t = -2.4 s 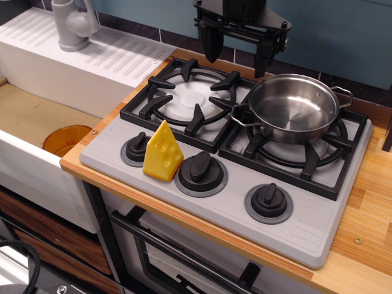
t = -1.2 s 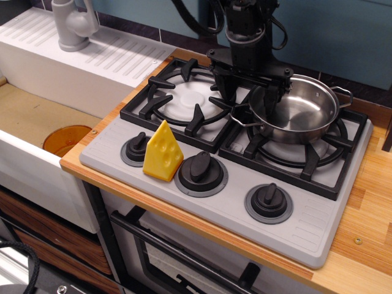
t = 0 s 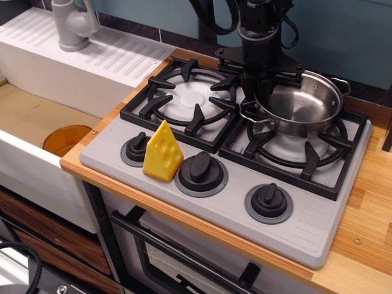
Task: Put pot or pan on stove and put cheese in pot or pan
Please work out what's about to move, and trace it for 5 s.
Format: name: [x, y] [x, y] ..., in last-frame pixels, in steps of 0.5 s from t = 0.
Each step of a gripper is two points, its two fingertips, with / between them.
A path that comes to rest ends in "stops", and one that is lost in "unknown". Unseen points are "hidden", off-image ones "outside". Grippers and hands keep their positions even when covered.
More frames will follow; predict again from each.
silver pot with two handles: [296, 104] [295, 106] [260, 89] [234, 87] [208, 86] [182, 85] stops
black robot gripper: [251, 102]/[261, 105] [249, 94]/[260, 97] [217, 75]/[228, 80] [193, 77]/[209, 84] [168, 79]/[190, 89] [143, 81]/[172, 93] [148, 59]/[181, 71] [154, 37]/[192, 49] [140, 38]/[181, 53] [126, 40]/[171, 57] [118, 57]/[164, 77]

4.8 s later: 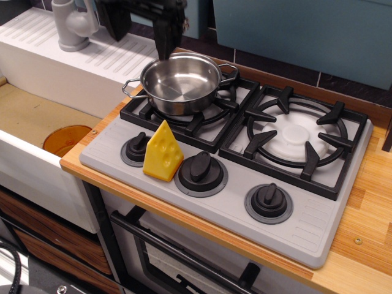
yellow cheese wedge: [163, 154] [163, 154] [163, 154] [163, 154] [164, 152] [167, 149] [166, 152] [160, 162] [157, 143] [159, 101] [175, 32]
black robot gripper: [118, 40]/[164, 59] [117, 83]/[164, 103] [120, 115]/[167, 137] [131, 132]/[174, 153] [138, 138]/[179, 156] [141, 139]/[181, 155] [143, 144]/[175, 156] [144, 156]/[167, 164] [140, 136]/[165, 145] [141, 91]/[167, 100] [159, 25]/[184, 32]

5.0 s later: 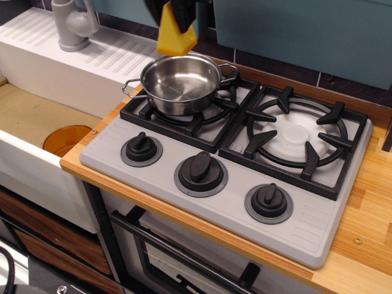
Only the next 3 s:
yellow cheese wedge: [175, 32] [188, 42] [183, 70] [182, 80] [184, 79] stops
black robot gripper: [159, 25]/[184, 32] [174, 36]/[196, 41] [169, 58]/[194, 63] [163, 57]/[194, 64] [156, 43]/[196, 50] [158, 35]/[205, 42] [181, 45]/[230, 51]

